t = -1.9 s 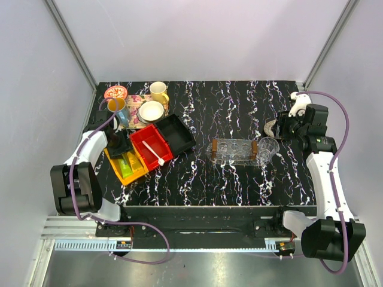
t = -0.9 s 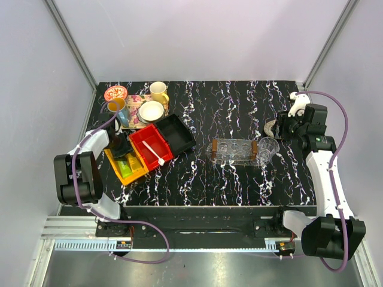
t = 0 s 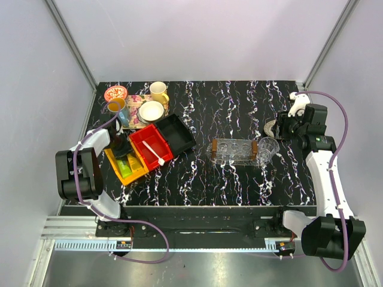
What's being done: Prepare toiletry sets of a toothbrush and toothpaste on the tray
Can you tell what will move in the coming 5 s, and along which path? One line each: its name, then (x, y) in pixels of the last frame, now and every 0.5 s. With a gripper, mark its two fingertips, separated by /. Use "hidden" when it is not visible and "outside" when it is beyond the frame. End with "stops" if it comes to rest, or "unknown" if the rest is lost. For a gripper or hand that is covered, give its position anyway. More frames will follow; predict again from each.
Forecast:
yellow toothpaste tube: (132, 160) (131, 159) (129, 157) (127, 136) (134, 115) (149, 104) (156, 103) (158, 104) (159, 106) (164, 107) (174, 115)
robot's left gripper: (129, 159)/(134, 156) (129, 158)/(133, 156) (126, 151)/(130, 149) (125, 133)/(128, 132) (131, 111)/(133, 109) (148, 98)/(149, 96) (155, 99)/(156, 97) (157, 101)/(159, 99) (157, 101)/(158, 100) (152, 105)/(162, 101) (145, 99)/(160, 107)
robot's right gripper: (273, 128)/(284, 127) (273, 128)/(284, 127) (272, 129)/(283, 127) (261, 118)/(272, 115) (215, 111)/(224, 106) (178, 116)/(184, 111) (166, 118)/(172, 112) (161, 119)/(166, 115) (164, 119)/(164, 119) (172, 120)/(172, 120) (186, 127)/(186, 127)

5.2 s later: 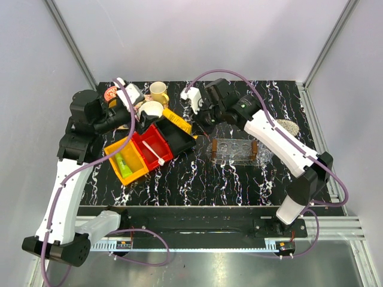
yellow toothpaste tube: (179, 122) (183, 131) (185, 136) (186, 138) (189, 139) (195, 132) (201, 117) (201, 116) (201, 116) (204, 117) (227, 116)
robot's left gripper: (146, 98)/(159, 116) (163, 112)/(168, 135) (171, 114)/(173, 137) (175, 122)/(175, 140) (176, 128)/(176, 136) (181, 133)/(182, 140) (187, 124)/(192, 130) (191, 124)/(195, 130) (191, 125)/(195, 131) (186, 118)/(198, 135) (174, 120)/(187, 138)
robot's right gripper: (192, 133)/(192, 133) (196, 139)/(196, 139) (196, 144)/(196, 144) (195, 144)/(195, 144) (198, 145)/(198, 145) (208, 127)/(212, 120) (216, 119)/(223, 111) (208, 118)/(215, 110) (204, 116)/(204, 116) (212, 114)/(212, 114) (233, 112)/(233, 112)

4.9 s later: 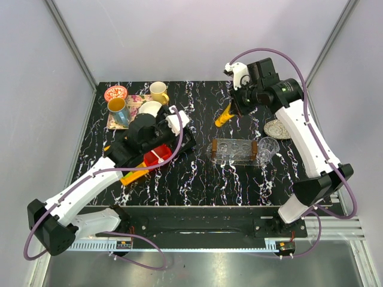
yellow toothpaste tube: (226, 115) (230, 125) (229, 131) (227, 135) (226, 137) (226, 138) (226, 140) (225, 144) stops
robot's left gripper: (176, 118)/(189, 136) (161, 126)/(175, 143) (160, 126)/(173, 143) (159, 126)/(173, 143) stops
robot's right gripper: (232, 112)/(232, 112) (234, 121)/(234, 121) (233, 126)/(233, 126) (230, 131)/(230, 131) (229, 131)/(229, 131) (228, 132)/(228, 132) (227, 134)/(227, 134) (227, 138)/(227, 138) stops

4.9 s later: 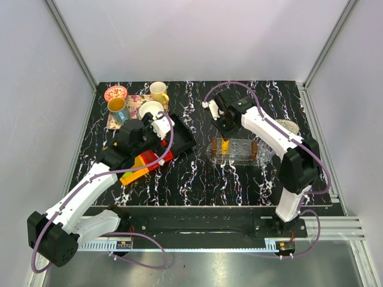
robot's left gripper: (156, 126)/(171, 142) (156, 126)/(171, 142) (155, 126)/(170, 142) (155, 126)/(170, 142) (154, 125)/(169, 142) (154, 125)/(169, 142) (154, 125)/(169, 141) (154, 125)/(169, 141) (153, 125)/(168, 141) (130, 135)/(146, 150) (119, 140)/(136, 155)
robot's right gripper: (226, 139)/(227, 138) (224, 140)/(228, 136) (225, 138)/(230, 134) (228, 135)/(228, 135) (228, 135)/(228, 135) (227, 136)/(227, 136) (226, 136)/(226, 136) (226, 136)/(226, 136) (224, 138)/(230, 133) (233, 122)/(244, 114) (253, 119)/(265, 112)

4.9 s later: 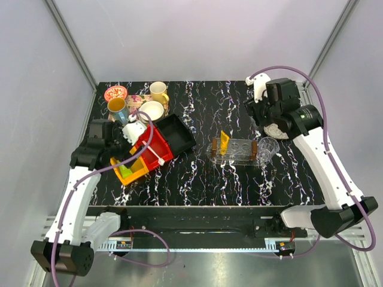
robot's left gripper: (121, 140)/(136, 156) (117, 149)/(136, 156) (115, 152)/(133, 154) (116, 154)/(133, 154) (114, 159)/(130, 158) (114, 161)/(128, 159) (116, 163)/(128, 162) (117, 164)/(128, 162) (118, 163)/(127, 162) (121, 161)/(125, 161) (119, 153)/(122, 152)
robot's right gripper: (252, 119)/(265, 112) (246, 118)/(258, 111) (242, 117)/(253, 111) (241, 117)/(252, 110) (240, 117)/(250, 111) stops

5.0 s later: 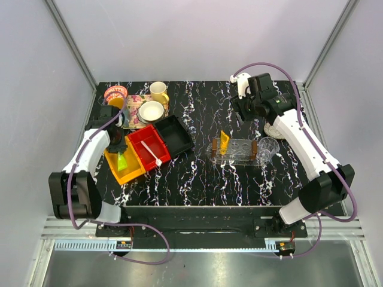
green toothpaste tube: (121, 159) (129, 139) (141, 114) (152, 102) (162, 100) (163, 100) (165, 102) (170, 109) (173, 118) (177, 125) (177, 127)
robot's left gripper: (118, 152)/(122, 152) (121, 131)/(124, 130) (135, 108)/(137, 107) (158, 100)/(160, 98) (162, 97)/(164, 96) (164, 97)/(165, 95) (161, 100)/(169, 93) (148, 93)/(166, 97) (146, 92)/(161, 114) (157, 104)/(164, 130) (165, 110)/(168, 134)
robot's right gripper: (238, 118)/(249, 112) (229, 113)/(238, 107) (206, 111)/(214, 101) (180, 116)/(188, 105) (168, 120)/(177, 110) (167, 114)/(170, 111) (172, 112)/(172, 112) (179, 115)/(179, 115) (187, 126)/(187, 126) (188, 132)/(188, 132) (187, 132)/(187, 132)

